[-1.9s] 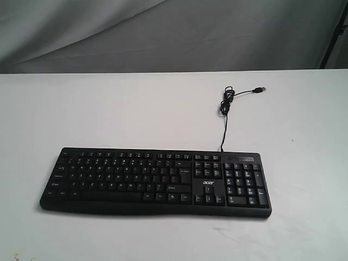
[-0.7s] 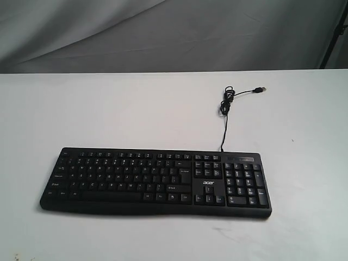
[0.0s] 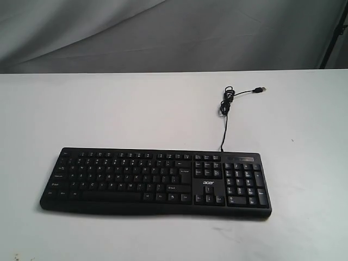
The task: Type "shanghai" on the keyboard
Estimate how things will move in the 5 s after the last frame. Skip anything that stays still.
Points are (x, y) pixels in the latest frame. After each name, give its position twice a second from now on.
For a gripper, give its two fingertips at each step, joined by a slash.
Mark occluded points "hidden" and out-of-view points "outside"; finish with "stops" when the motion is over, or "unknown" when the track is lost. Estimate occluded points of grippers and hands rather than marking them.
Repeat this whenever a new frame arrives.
robot's right gripper: outside (162, 91)/(162, 91) (73, 148)/(73, 148) (79, 166)/(79, 166) (75, 170)/(75, 170) (76, 172)/(76, 172) (76, 176)/(76, 176) (77, 178)/(77, 178) (79, 154)/(79, 154) (122, 173)/(122, 173) (112, 170)/(112, 170)

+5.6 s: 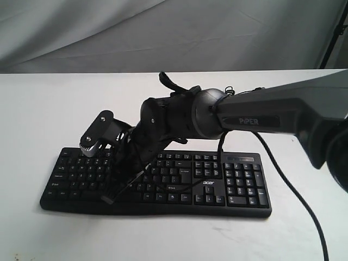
robot's right gripper: (115, 178)/(115, 178) (114, 179)/(114, 179) (84, 150)/(84, 150) (65, 168)/(65, 168) (66, 173)/(66, 173) (66, 175)/(66, 175) (66, 176)/(66, 176) (71, 156)/(71, 156) (106, 176)/(106, 176) (116, 179)/(116, 179) (115, 182)/(115, 182)

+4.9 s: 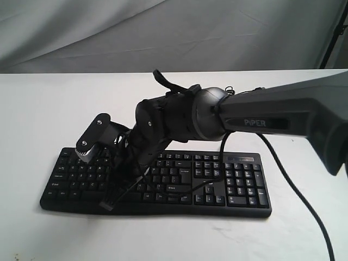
robot's right gripper: (115, 182)/(115, 182) (116, 185)/(116, 185) (108, 166)/(108, 166) (102, 171)/(102, 171) (102, 172)/(102, 172) (104, 178)/(104, 178) (103, 169)/(103, 169) (113, 175)/(113, 175) (111, 171)/(111, 171) (112, 176)/(112, 176) (113, 178)/(113, 178)

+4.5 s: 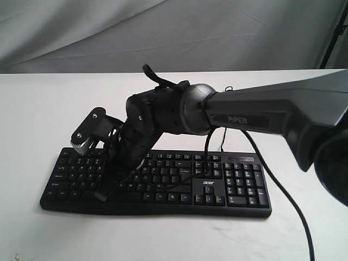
robot's right gripper: (112, 176)/(112, 176) (113, 178)/(113, 178) (112, 181)/(112, 181) (109, 154)/(109, 154) (70, 164)/(70, 164) (64, 173)/(64, 173) (62, 174)/(62, 174) (67, 176)/(67, 176) (100, 155)/(100, 155) (133, 165)/(133, 165) (130, 169)/(130, 169)

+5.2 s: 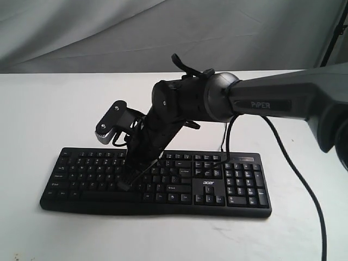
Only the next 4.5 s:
robot's right gripper: (130, 169)/(130, 169) (131, 161)/(131, 161) (167, 8)/(167, 8) outside stops

